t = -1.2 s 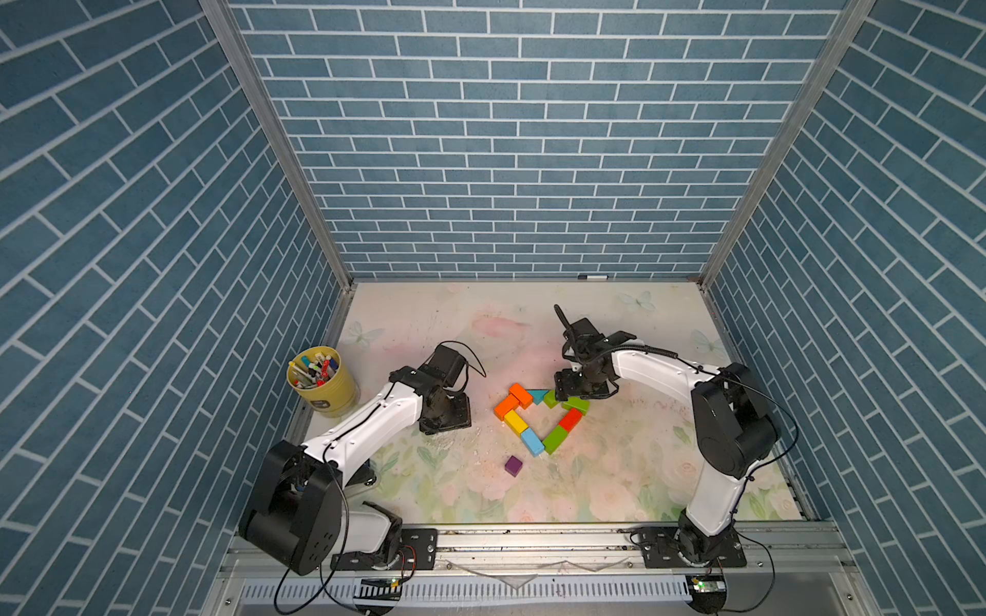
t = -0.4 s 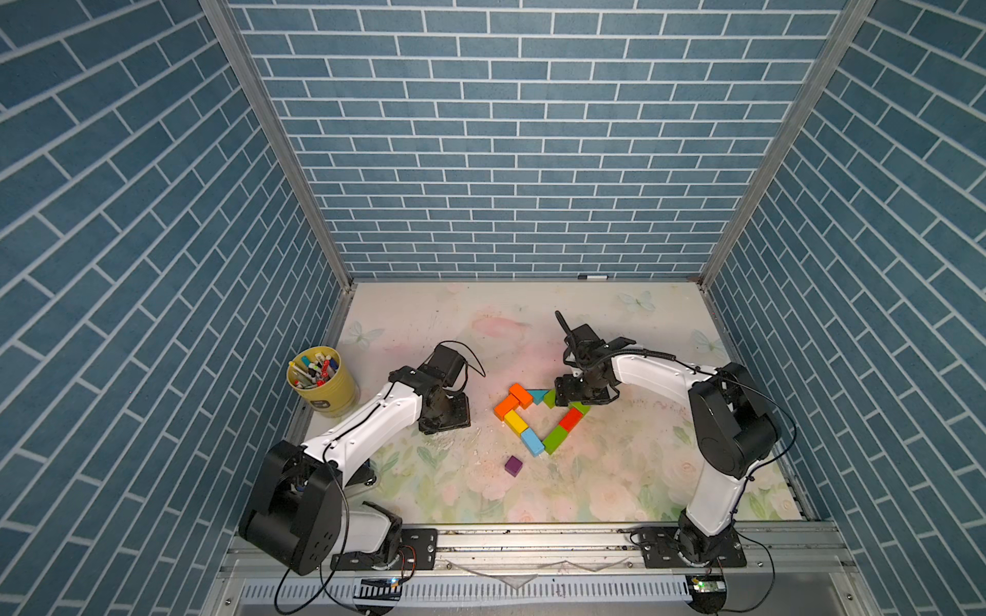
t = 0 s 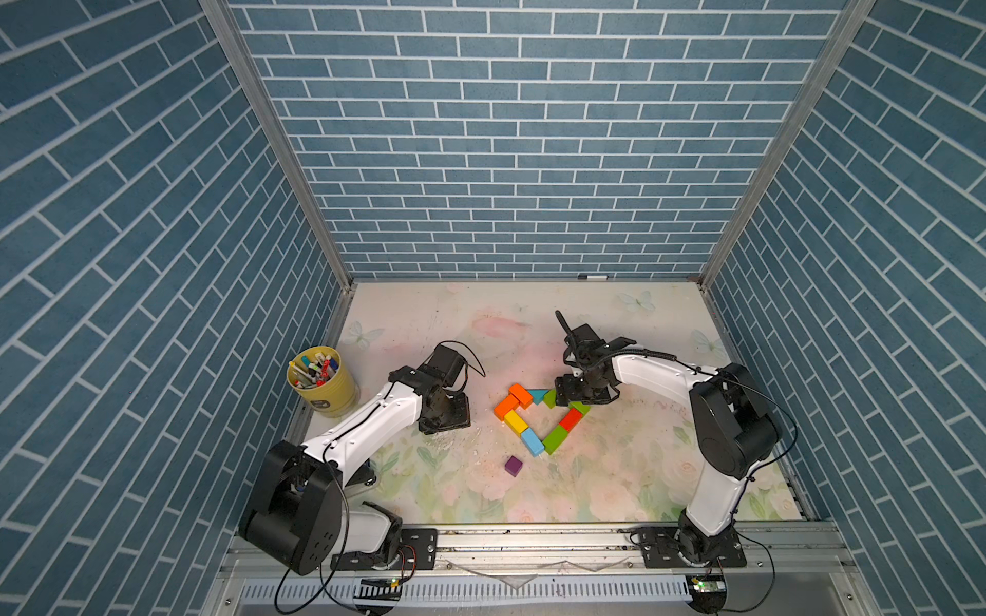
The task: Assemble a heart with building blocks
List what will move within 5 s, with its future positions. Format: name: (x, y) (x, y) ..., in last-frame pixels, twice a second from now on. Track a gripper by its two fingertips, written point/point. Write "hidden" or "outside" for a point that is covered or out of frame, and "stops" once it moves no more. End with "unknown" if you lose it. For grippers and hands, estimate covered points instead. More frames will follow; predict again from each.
robot's left gripper: (445, 426)/(467, 421) (444, 432)/(467, 427) (429, 454)/(451, 444) (429, 456)/(451, 445) (429, 453)/(451, 442) stops
robot's right gripper: (557, 402)/(585, 401) (550, 422)/(579, 414) (509, 468)/(533, 451) (512, 469)/(521, 460) (538, 471)/(547, 464) (538, 472)/(557, 462) (552, 476)/(561, 472) (552, 478)/(559, 475) (546, 472)/(554, 469) stops

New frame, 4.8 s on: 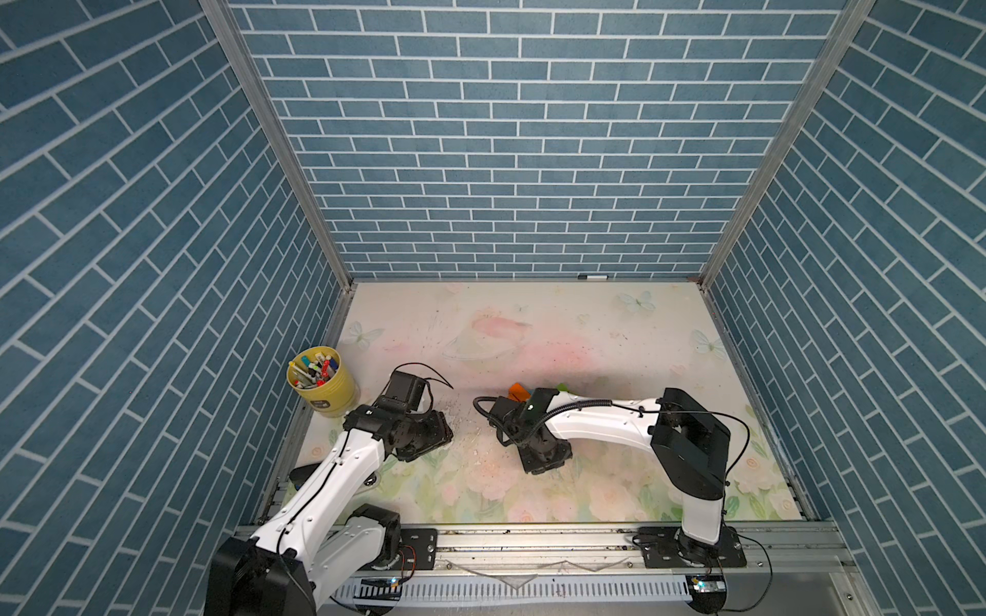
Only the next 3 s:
robot's left gripper: (430, 446)/(452, 435) (430, 446)/(452, 435) (430, 425)/(454, 415) (397, 349)/(438, 345) (368, 378)/(407, 371) (387, 361)/(424, 362) (388, 361)/(425, 362)
robot's right gripper: (542, 467)/(550, 464) (540, 467)/(553, 462) (550, 422)/(578, 416) (660, 364)/(706, 374) (708, 393)/(745, 416) (666, 368)/(703, 378) (664, 365)/(701, 374)

